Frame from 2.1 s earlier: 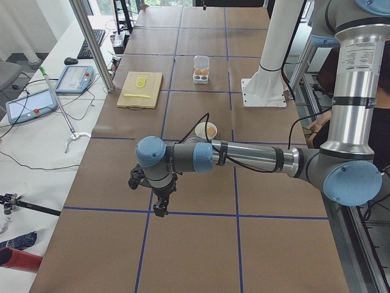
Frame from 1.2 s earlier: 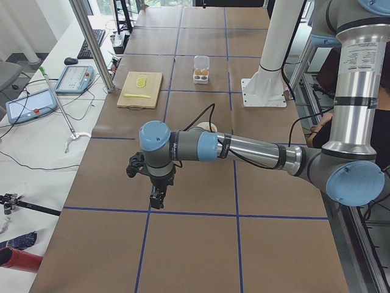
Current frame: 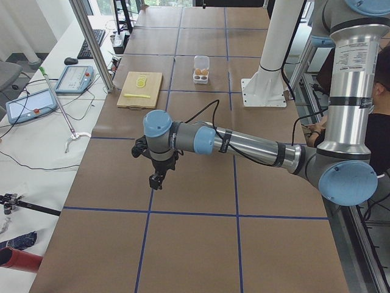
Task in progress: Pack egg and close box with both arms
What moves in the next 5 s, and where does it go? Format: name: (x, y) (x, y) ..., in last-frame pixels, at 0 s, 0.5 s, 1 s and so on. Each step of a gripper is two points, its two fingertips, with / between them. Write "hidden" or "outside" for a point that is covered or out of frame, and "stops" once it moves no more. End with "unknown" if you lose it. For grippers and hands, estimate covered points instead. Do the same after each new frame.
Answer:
robot's left gripper: (160, 188)/(173, 170) (170, 156)/(184, 144) (189, 137)/(202, 126) (197, 131)/(207, 122) (201, 133)/(210, 125) (203, 134)/(211, 126) (205, 135)/(213, 127) (206, 135)/(213, 128) stops

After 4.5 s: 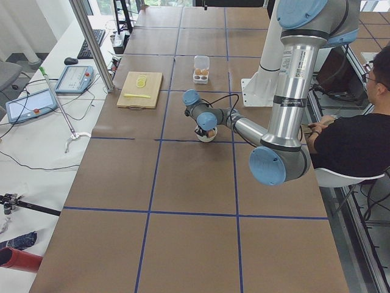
brown egg: (211, 132) (210, 129) (209, 125) (206, 110) (203, 95) (202, 84) (204, 76) (204, 75) (204, 77) (204, 77) hidden
robot's left gripper: (207, 136)/(214, 130) (208, 135)/(213, 130) (207, 128)/(213, 123) (203, 114)/(208, 109) (203, 94)/(205, 89) (204, 77)/(205, 72) (205, 75)/(206, 69) (204, 76)/(206, 67) (203, 78)/(205, 67) (197, 86)/(199, 75) (189, 96)/(193, 85)
robot's right gripper: (206, 12)/(204, 9) (206, 12)/(204, 9) (206, 12)/(204, 9) (206, 12)/(204, 9) (206, 12)/(204, 9) (206, 12)/(204, 9) (206, 12)/(204, 9) (206, 12)/(204, 9) (206, 12)/(204, 9) (205, 13)/(204, 10) (200, 27)/(199, 24)

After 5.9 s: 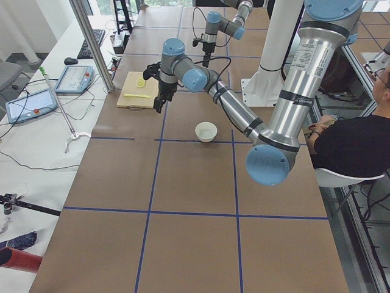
robot's left gripper: (159, 112)/(169, 102) (156, 131)/(169, 121) (150, 170)/(162, 155) (149, 193)/(160, 174) (167, 211)/(174, 190) (172, 216)/(178, 194) (173, 213)/(178, 191) (173, 211)/(179, 190) (169, 208)/(176, 187) stops
robot's right gripper: (204, 72)/(206, 68) (203, 66)/(206, 63) (191, 36)/(196, 34) (190, 12)/(192, 10) (198, 5)/(196, 1) (202, 5)/(200, 0) stops

